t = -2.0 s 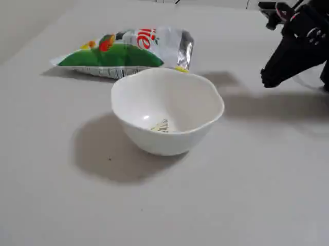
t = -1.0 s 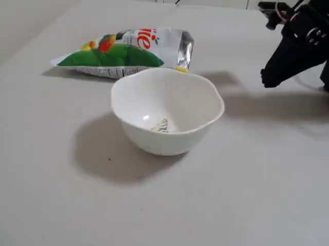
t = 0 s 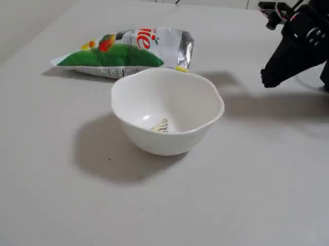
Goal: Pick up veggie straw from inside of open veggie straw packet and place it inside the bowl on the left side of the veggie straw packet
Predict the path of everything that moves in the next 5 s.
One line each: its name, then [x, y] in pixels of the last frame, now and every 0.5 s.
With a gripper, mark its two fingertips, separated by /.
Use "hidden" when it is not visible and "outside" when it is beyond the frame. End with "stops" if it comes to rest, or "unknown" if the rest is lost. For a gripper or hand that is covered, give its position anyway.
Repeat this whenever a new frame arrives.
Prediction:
yellow veggie straw: [168, 63] [168, 63] [168, 63] [168, 63] [168, 63] [168, 63] [168, 63] [172, 62] [184, 59] [212, 44] [212, 46]
black gripper: [266, 86]/[263, 75] [254, 79]/[251, 68] [229, 63]/[228, 54] [206, 52]/[206, 44] [187, 61]/[189, 50] [179, 65]/[183, 48] [179, 68]/[183, 52] [179, 70]/[182, 61] [187, 67]/[188, 60] [216, 52]/[215, 44] [219, 55]/[217, 46]

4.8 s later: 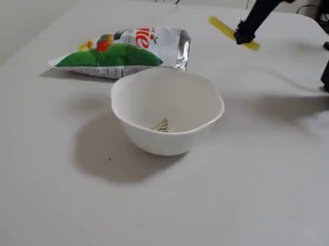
yellow veggie straw: [234, 33] [180, 65] [162, 118] [158, 130] stops
black gripper: [241, 42]/[239, 33] [186, 73]/[185, 64] [186, 85]/[197, 71] outside outside outside outside [263, 89]/[260, 77] stops

